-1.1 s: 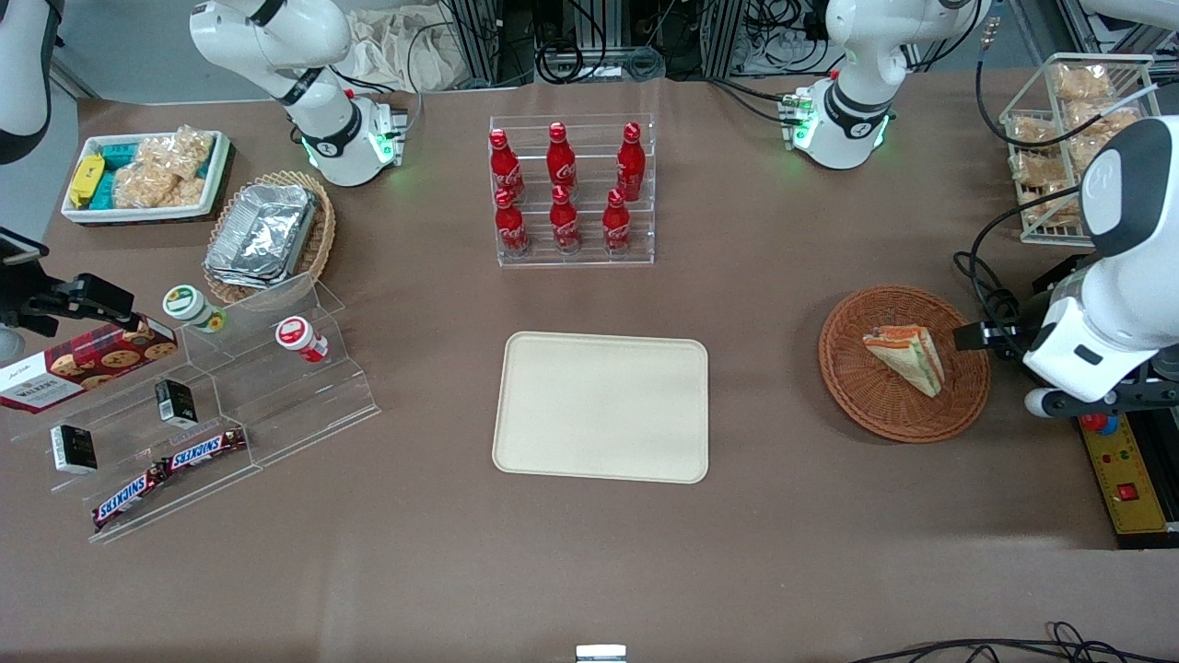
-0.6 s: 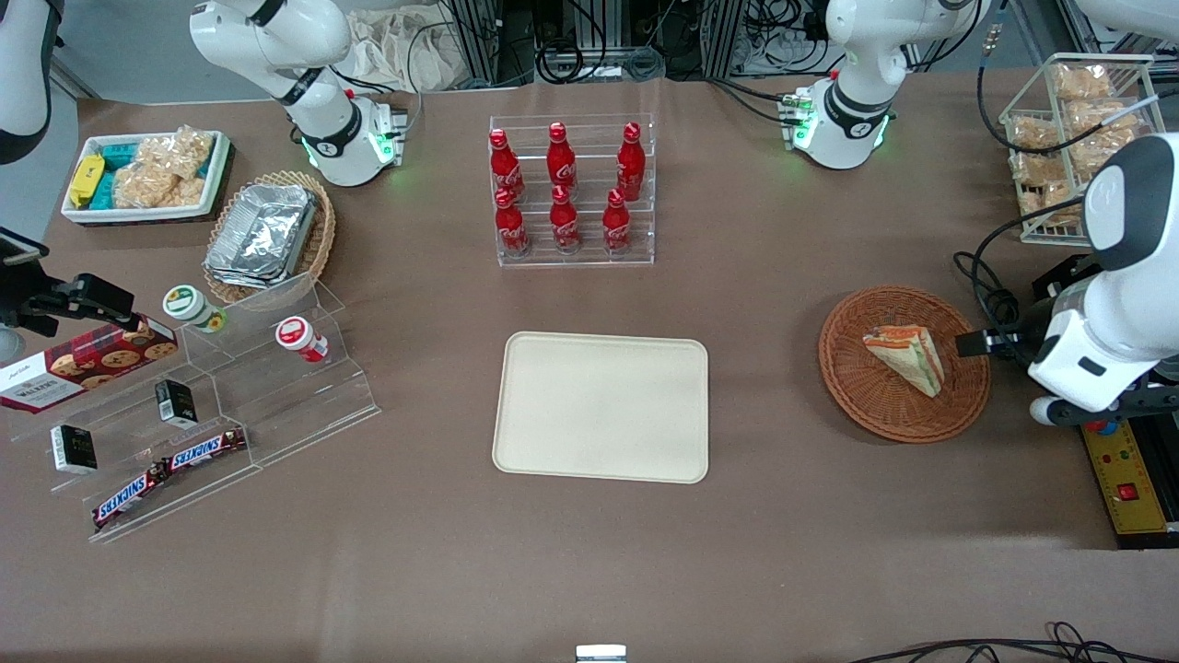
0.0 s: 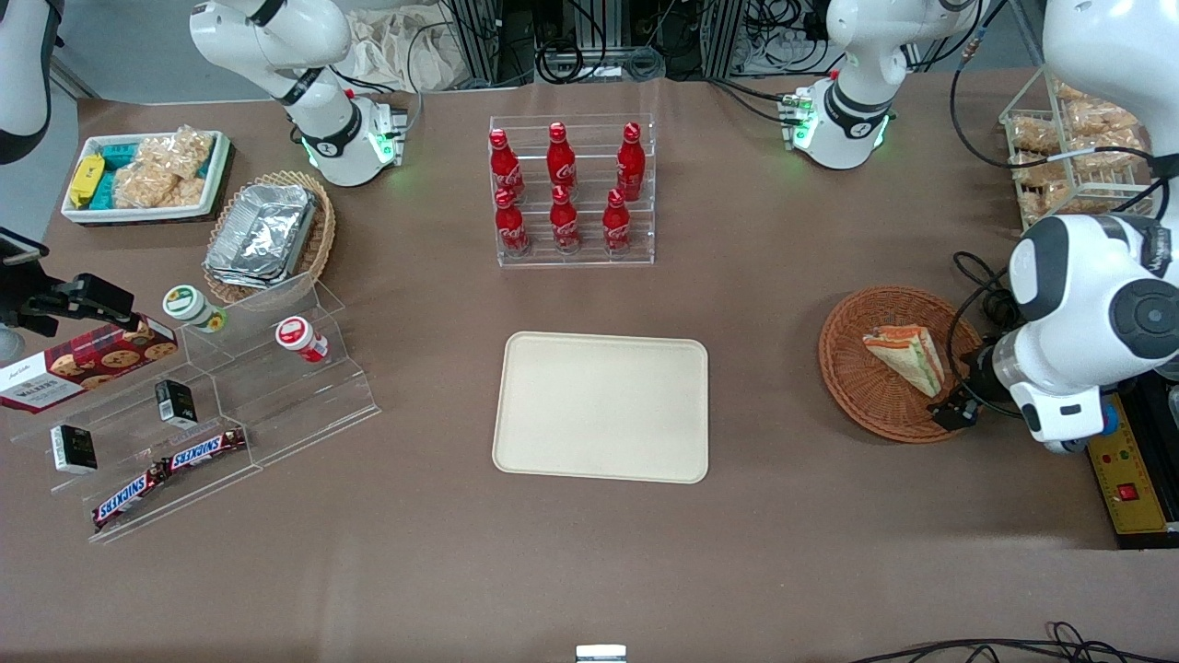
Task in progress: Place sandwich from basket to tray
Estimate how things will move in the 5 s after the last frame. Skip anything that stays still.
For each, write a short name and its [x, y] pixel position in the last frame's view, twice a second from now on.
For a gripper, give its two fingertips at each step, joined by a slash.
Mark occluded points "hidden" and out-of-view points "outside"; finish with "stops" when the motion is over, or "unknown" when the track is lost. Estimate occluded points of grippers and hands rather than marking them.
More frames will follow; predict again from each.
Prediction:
wrapped triangular sandwich: [908, 355] [908, 355] [908, 355] [908, 355] [908, 355] [910, 357] [921, 367] [931, 377] hidden hidden hidden
gripper: [945, 419]/[971, 371] [950, 397]/[959, 346] [941, 368]/[947, 320] [915, 367]/[927, 321] [918, 355]/[942, 315] [909, 366]/[927, 331] [926, 368]/[934, 352] [965, 374]/[974, 365] [777, 397]/[789, 392] [693, 412]/[703, 409] [670, 404]/[680, 402]

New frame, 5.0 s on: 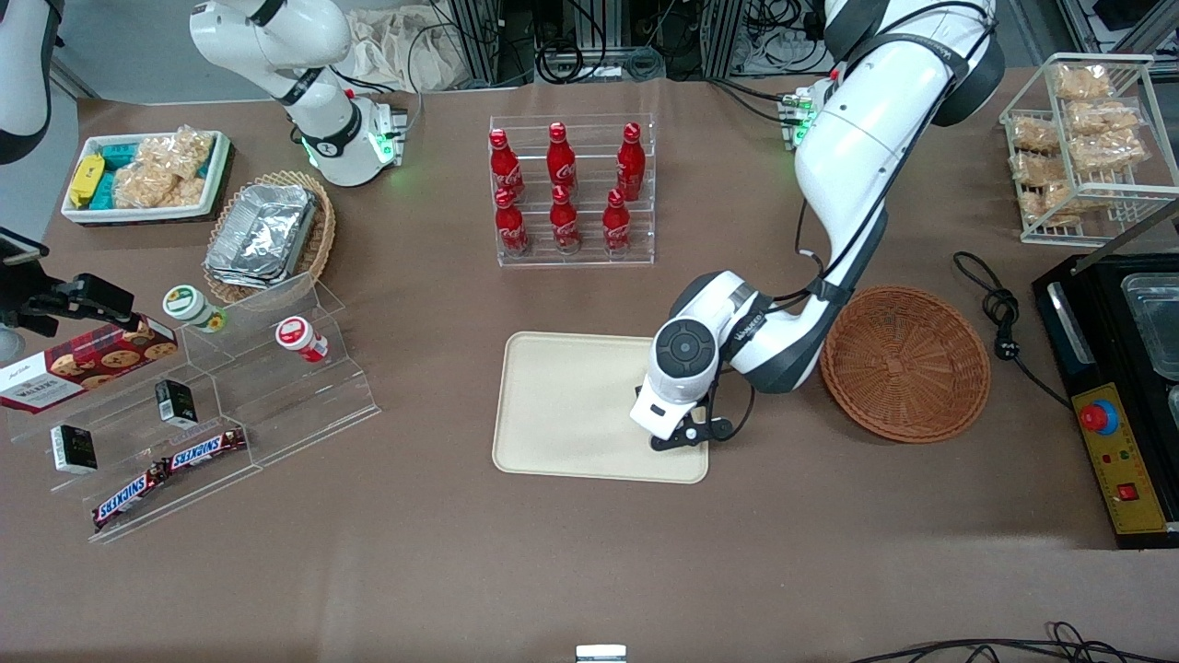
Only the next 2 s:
gripper: [670, 404]/[680, 402] [660, 417]/[692, 409] [732, 424]/[788, 402] [871, 393]/[932, 369] [947, 365]/[1010, 349]

